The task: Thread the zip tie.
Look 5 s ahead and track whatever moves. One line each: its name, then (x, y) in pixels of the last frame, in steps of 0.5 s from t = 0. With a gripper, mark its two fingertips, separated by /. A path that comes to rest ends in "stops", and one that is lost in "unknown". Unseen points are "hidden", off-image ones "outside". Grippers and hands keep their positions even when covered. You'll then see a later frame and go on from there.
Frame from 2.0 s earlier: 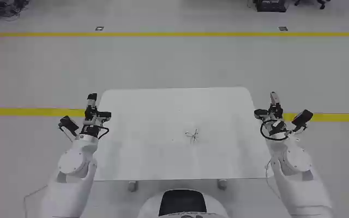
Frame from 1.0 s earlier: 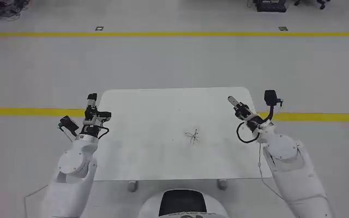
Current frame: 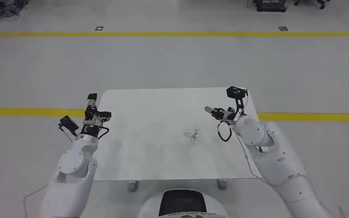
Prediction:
robot's right gripper: (204, 108)/(228, 113) (192, 114)/(218, 116) (193, 116)/(219, 117) (186, 119)/(212, 119) (182, 121)/(208, 123) (184, 125)/(210, 127) (181, 127)/(207, 131) (181, 129)/(207, 133) (181, 129)/(207, 133) (181, 129)/(206, 132) (186, 131)/(200, 133)

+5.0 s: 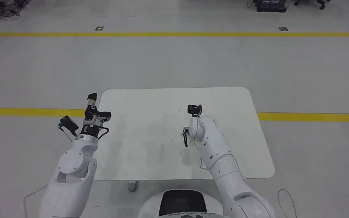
robot's right gripper: (186, 131)/(200, 133) (187, 132)/(199, 133) (188, 131)/(198, 133) (190, 131)/(198, 132) (190, 132)/(198, 133) (194, 132)/(194, 132) (192, 131)/(197, 132) (191, 131)/(198, 132) (193, 133)/(198, 133) stops

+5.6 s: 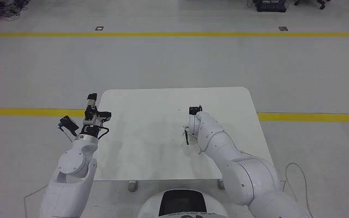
robot's right gripper: (196, 132)/(196, 133) (193, 129)/(194, 129) (192, 128)/(192, 128) (192, 127)/(192, 127) (194, 125)/(194, 125) (189, 126)/(199, 126) (191, 128)/(199, 128) (191, 128)/(198, 128) (192, 128)/(196, 128) stops

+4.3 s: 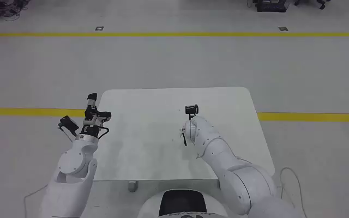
robot's right gripper: (192, 129)/(196, 129) (192, 130)/(195, 130) (193, 131)/(195, 131) (193, 130)/(197, 130) (194, 131)/(198, 131) (196, 132)/(197, 132) (194, 128)/(194, 128) (191, 123)/(191, 123) (195, 121)/(196, 121) (196, 118)/(197, 118) (196, 117)/(196, 117)

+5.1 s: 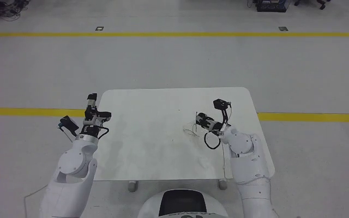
black zip tie: (196, 122) (195, 124) (200, 126) (203, 130) (203, 129) (202, 130) (206, 128) (214, 125) (211, 125) (199, 125) (194, 123)
robot's left gripper: (106, 113)/(93, 94) (106, 113)/(93, 94) (106, 113)/(93, 94) (106, 113)/(93, 94) (106, 113)/(93, 94) (106, 113)/(93, 94) (106, 113)/(93, 94) (106, 113)/(93, 94) (114, 115)/(107, 97) (126, 118)/(126, 102) (150, 129)/(157, 113)
robot's right gripper: (196, 117)/(196, 117) (194, 119)/(194, 119) (199, 121)/(199, 122) (202, 126)/(202, 126) (202, 124)/(202, 124) (202, 124)/(202, 124) (204, 122)/(204, 122) (217, 119)/(217, 119) (213, 119)/(213, 119) (202, 120)/(202, 120) (195, 118)/(195, 118)

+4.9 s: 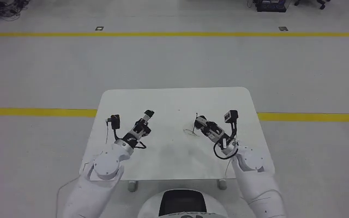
black zip tie: (195, 123) (193, 124) (188, 125) (185, 126) (182, 127) (180, 126) stops
robot's left gripper: (146, 127)/(151, 111) (152, 129)/(161, 115) (168, 138)/(172, 124) (173, 140)/(172, 125) (175, 141)/(174, 126) (178, 138)/(176, 125) (178, 137)/(175, 124) (179, 134)/(177, 125) stops
robot's right gripper: (196, 118)/(196, 118) (194, 118)/(194, 118) (189, 120)/(189, 120) (187, 121)/(187, 122) (184, 123)/(184, 123) (183, 120)/(183, 120) (180, 120)/(180, 120) (178, 122)/(178, 122) stops

